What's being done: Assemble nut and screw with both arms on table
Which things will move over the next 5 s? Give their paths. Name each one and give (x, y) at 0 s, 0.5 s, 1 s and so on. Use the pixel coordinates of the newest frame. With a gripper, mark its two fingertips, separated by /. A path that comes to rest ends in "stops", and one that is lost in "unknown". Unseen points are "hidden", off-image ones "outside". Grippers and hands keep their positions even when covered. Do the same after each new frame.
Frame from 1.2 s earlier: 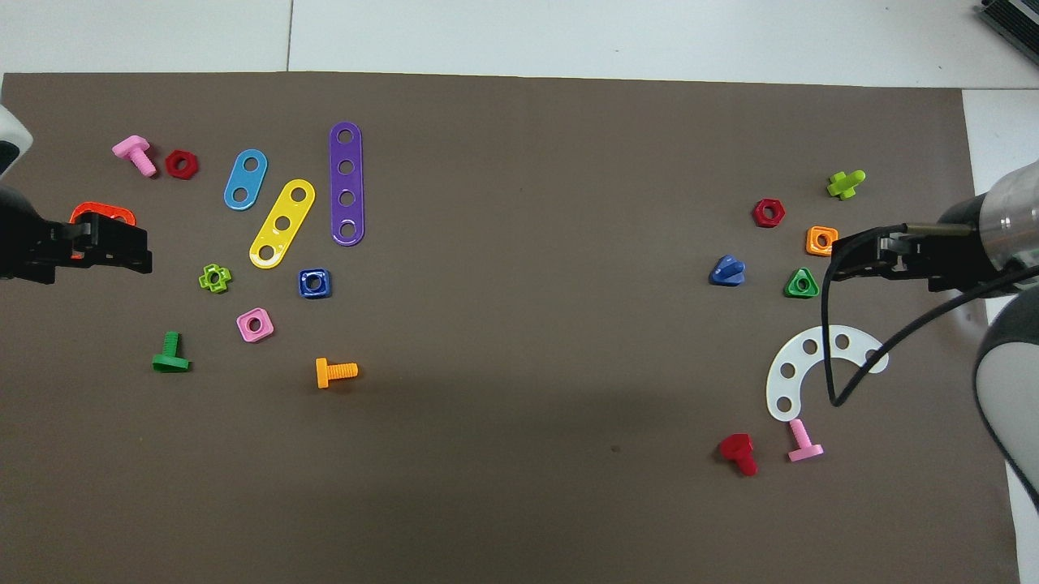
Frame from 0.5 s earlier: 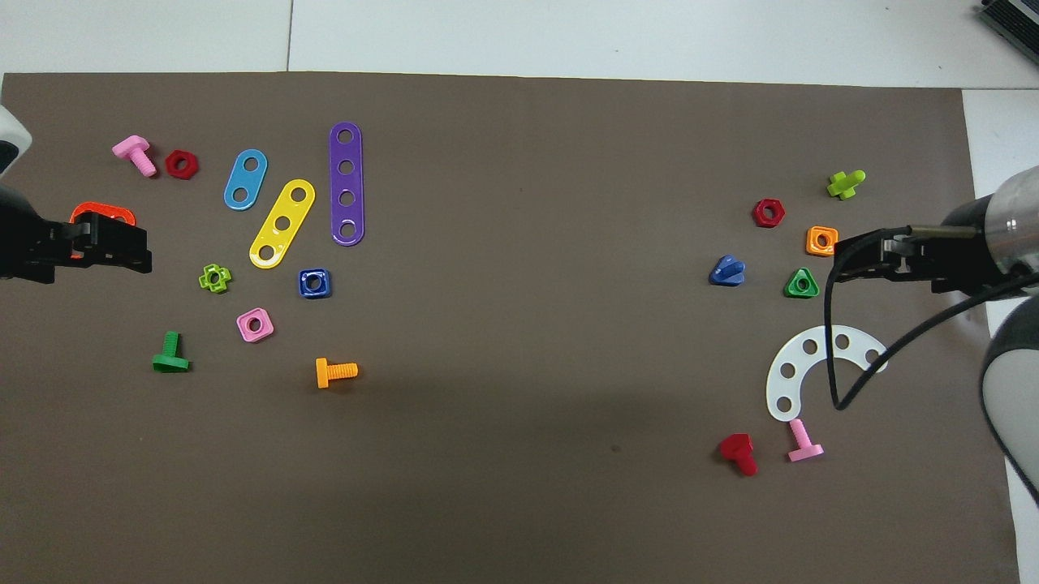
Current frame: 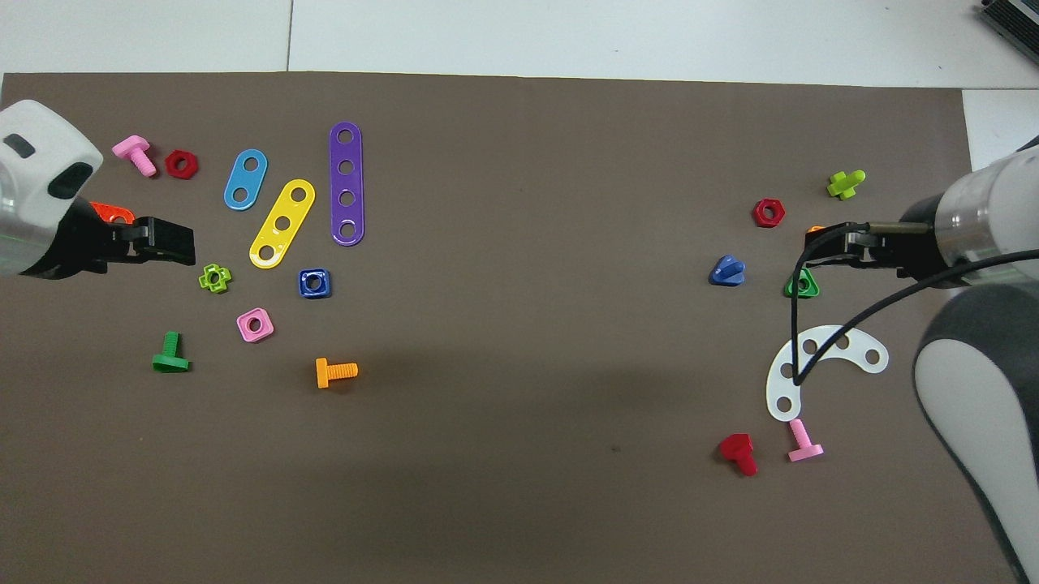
blue square nut: (315, 284) (315, 284) (315, 284) (315, 284) (315, 284) (313, 278) (314, 249) (361, 233) (421, 221) (484, 231) (519, 256)
blue triangular-head screw: (727, 271) (727, 271) (727, 271) (727, 271) (729, 268) (723, 254) (634, 254) hidden (519, 277) stops
robot's left gripper: (183, 252)/(100, 261) (264, 255)/(195, 264) (305, 268)/(246, 280) (333, 272)/(282, 282) (327, 274)/(295, 280) (324, 271)/(298, 276) (318, 236)/(290, 241) (373, 228)/(345, 234) (433, 203)/(406, 213) (501, 214)/(474, 225) (530, 244)/(502, 253)
robot's right gripper: (900, 266)/(815, 257) (833, 247)/(762, 244) (784, 237)/(724, 234) (757, 262)/(709, 260) (750, 276)/(710, 274) (746, 257)/(715, 257) (652, 258)/(620, 257) (543, 277)/(512, 274) (553, 282)/(502, 277) (644, 256)/(581, 243) (792, 228)/(720, 215)

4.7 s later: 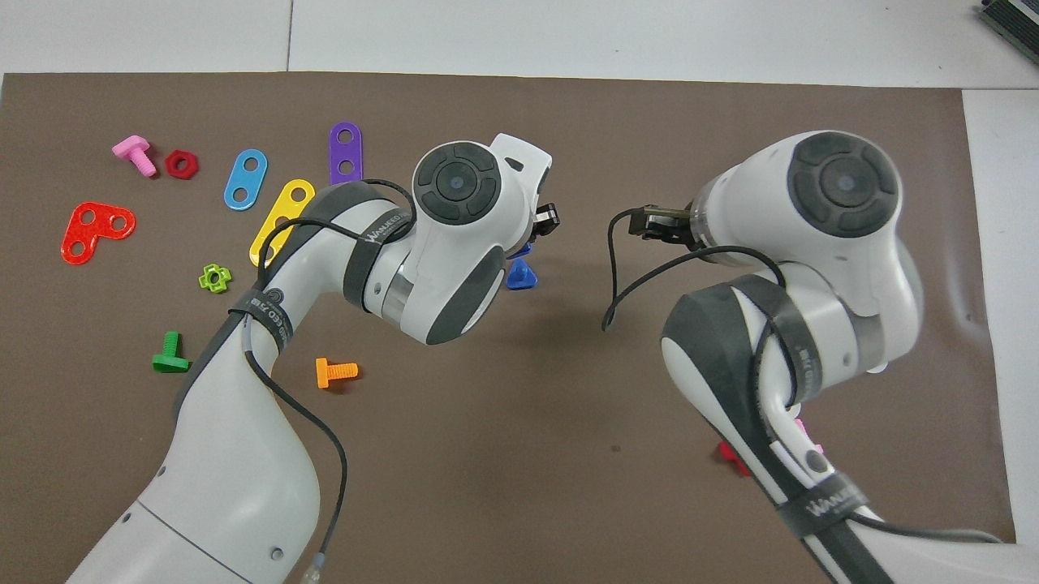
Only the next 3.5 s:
blue square nut: (516, 243) (521, 268) hidden (518, 276) stops
robot's left gripper: (526, 231)/(498, 241) (531, 256)/(504, 265) (533, 266)/(506, 274) (532, 256)/(497, 268) (518, 235)/(463, 254) (344, 191)/(273, 214) (209, 253)/(128, 270) (166, 241)/(78, 259)
robot's right gripper: (717, 243)/(649, 230) (843, 220)/(769, 204) (920, 226)/(841, 217) (943, 259)/(858, 250) (956, 268)/(867, 259) stops

